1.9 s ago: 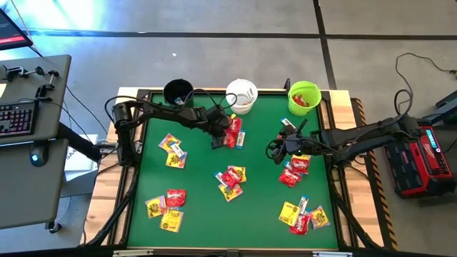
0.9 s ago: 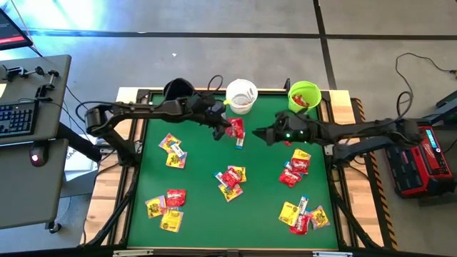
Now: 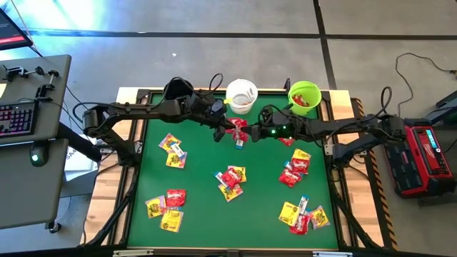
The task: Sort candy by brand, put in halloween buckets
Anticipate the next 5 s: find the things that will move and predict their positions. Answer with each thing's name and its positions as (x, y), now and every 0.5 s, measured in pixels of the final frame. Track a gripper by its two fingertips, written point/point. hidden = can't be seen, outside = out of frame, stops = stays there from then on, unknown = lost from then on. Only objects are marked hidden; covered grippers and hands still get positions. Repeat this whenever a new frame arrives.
red Skittles packet: (238, 129) (258, 118) (278, 106) (294, 100) (301, 99) stops
robot's left gripper: (235, 127)/(235, 127) (235, 122)/(236, 126) (235, 115)/(237, 120) (233, 112)/(236, 116) (232, 111)/(236, 115) (231, 110)/(235, 114) (231, 110)/(234, 115) (228, 114)/(231, 119) (227, 115)/(230, 120) stops
robot's right gripper: (241, 128)/(242, 128) (242, 125)/(242, 125) (271, 104)/(271, 104) (308, 92)/(308, 92) (308, 94)/(308, 94) (304, 94)/(311, 94) (292, 117)/(299, 113) (294, 159)/(297, 152) (297, 169)/(298, 160) (294, 174)/(294, 166) (291, 174)/(292, 173)

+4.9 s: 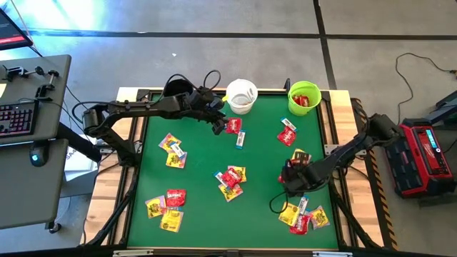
red Skittles packet: (298, 165) (298, 164) (298, 163) (297, 163) (293, 156) (289, 148) (275, 112) (275, 112) hidden hidden hidden
robot's right gripper: (292, 174)/(292, 171) (289, 174)/(289, 174) (291, 175)/(294, 169) (291, 173)/(295, 167) (290, 171)/(290, 171) (284, 158)/(284, 158) (288, 108)/(288, 108) (285, 99)/(286, 99) (269, 113)/(275, 107) stops

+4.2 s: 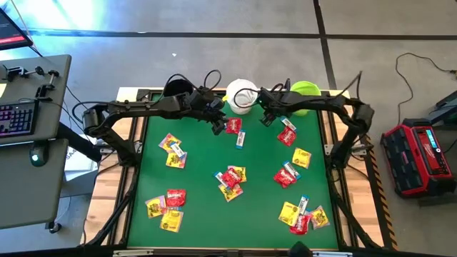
robot's right gripper: (271, 112)/(277, 106) (270, 114)/(275, 109) (271, 113)/(272, 112) (269, 113)/(269, 113) (292, 86)/(292, 86) (302, 95)/(302, 95) (293, 94)/(297, 93) (295, 89)/(297, 89) (297, 93)/(297, 93) (297, 92)/(297, 92) (282, 128)/(282, 128)

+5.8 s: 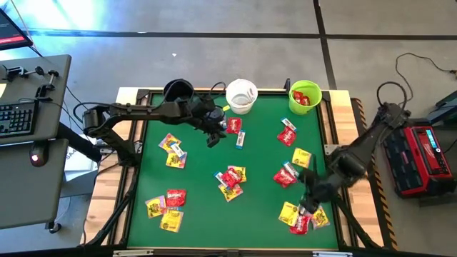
red Skittles packet: (301, 223) (301, 223) (300, 223) (299, 222) hidden hidden hidden (300, 216) (297, 209) (289, 172) (290, 117)
robot's right gripper: (305, 206)/(306, 205) (305, 225)/(312, 222) (302, 225)/(307, 223) (302, 222)/(303, 222) (301, 223)/(301, 223) (297, 226)/(303, 222) (297, 222)/(305, 217) (301, 221)/(302, 220) (299, 220)/(300, 219) (287, 173)/(288, 172) (291, 111)/(292, 111)

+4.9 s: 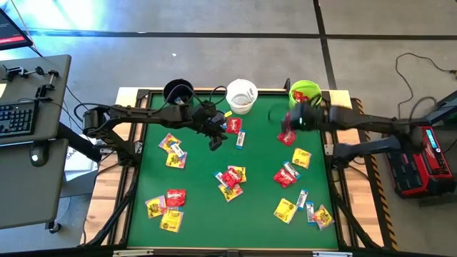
red Skittles packet: (288, 123) (300, 94) (301, 95) (301, 96) (301, 98) (301, 98) hidden hidden hidden hidden hidden
robot's left gripper: (226, 132)/(228, 138) (227, 129)/(229, 134) (225, 122)/(227, 128) (225, 123)/(227, 129) (225, 122)/(227, 127) (223, 125)/(225, 131) (222, 126)/(224, 131) (219, 133)/(220, 139) (217, 151)/(217, 157) (220, 169)/(220, 175) (223, 170)/(225, 178)
robot's right gripper: (290, 120)/(291, 120) (305, 95)/(306, 96) (304, 95)/(307, 95) (302, 94)/(310, 96) (303, 87)/(312, 88) (298, 90)/(302, 90) (284, 91)/(284, 91) (271, 109)/(271, 109) (268, 113)/(268, 112) stops

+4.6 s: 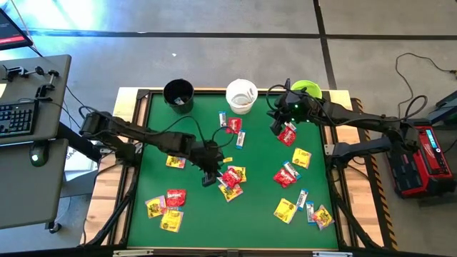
red Skittles packet: (176, 198) (176, 198) (176, 198) (176, 198) (176, 198) (176, 198) (176, 198) (176, 198) (175, 198) (177, 199) (190, 196)
robot's left gripper: (221, 169)/(222, 176) (224, 171)/(226, 178) (226, 170)/(228, 178) (226, 171)/(228, 177) (226, 176)/(226, 180) (199, 185)/(199, 193) (185, 192)/(189, 200) (182, 189)/(186, 196) (180, 190)/(184, 198) (183, 194)/(183, 194) (197, 190)/(197, 190)

